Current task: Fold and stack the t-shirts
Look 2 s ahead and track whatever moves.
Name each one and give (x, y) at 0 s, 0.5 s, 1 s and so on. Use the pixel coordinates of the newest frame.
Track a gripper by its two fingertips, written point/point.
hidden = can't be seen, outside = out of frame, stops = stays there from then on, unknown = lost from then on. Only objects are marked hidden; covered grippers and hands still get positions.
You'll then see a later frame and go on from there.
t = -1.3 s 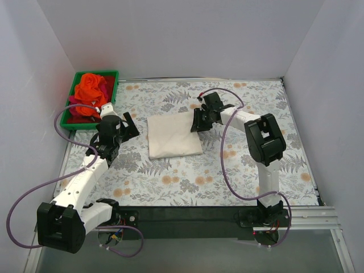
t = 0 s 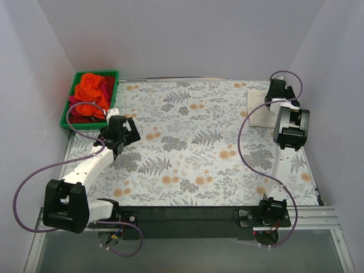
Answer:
folded cream t-shirt: (272, 110) (272, 110) (267, 113) (266, 115) (266, 115)
robot's left gripper: (118, 141)/(135, 135) (117, 139)/(135, 132) (118, 136)/(135, 129) (94, 113)/(113, 102) (59, 143)/(78, 128)
robot's right gripper: (292, 107)/(299, 104) (259, 103)/(262, 103) (250, 123)/(253, 124) (258, 99)/(279, 105) (285, 121)/(314, 126)

